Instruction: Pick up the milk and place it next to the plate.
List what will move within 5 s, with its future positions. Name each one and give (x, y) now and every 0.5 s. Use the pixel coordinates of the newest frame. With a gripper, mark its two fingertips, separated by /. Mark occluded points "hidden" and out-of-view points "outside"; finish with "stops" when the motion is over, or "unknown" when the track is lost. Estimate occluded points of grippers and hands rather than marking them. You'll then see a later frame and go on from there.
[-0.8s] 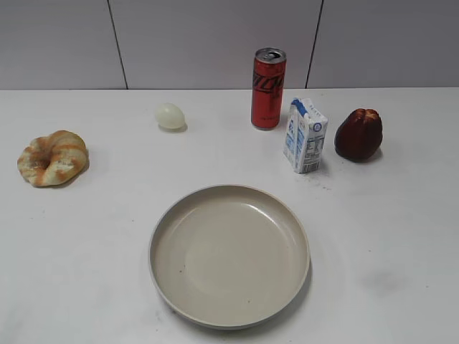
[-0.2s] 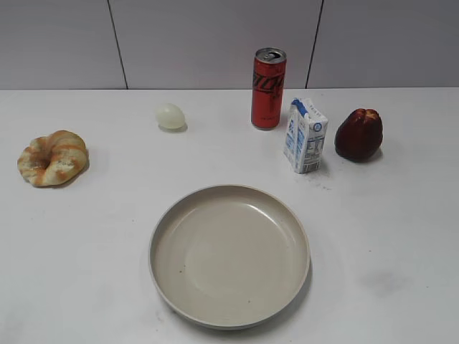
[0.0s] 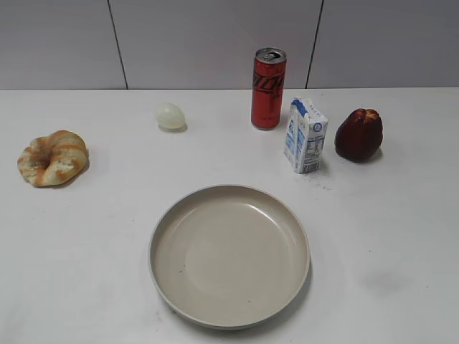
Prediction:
blue and white milk carton: (306, 135) (306, 135) (306, 135) (306, 135) (306, 135) (290, 134) (262, 133) (239, 133) (235, 142) (231, 152) (229, 158)
robot's right gripper: outside outside (373, 71)/(420, 56) (294, 104)/(331, 93) (291, 132)/(319, 125) (297, 129)/(312, 125) (280, 115)/(292, 107) (232, 134)/(236, 120) (224, 153)/(227, 140) (221, 154)/(228, 128) (291, 41)/(322, 13)

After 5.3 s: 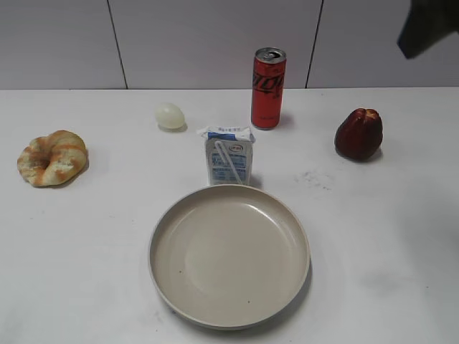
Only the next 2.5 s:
robot's right gripper: (399, 37)/(445, 22) outside (105, 2)/outside outside stops

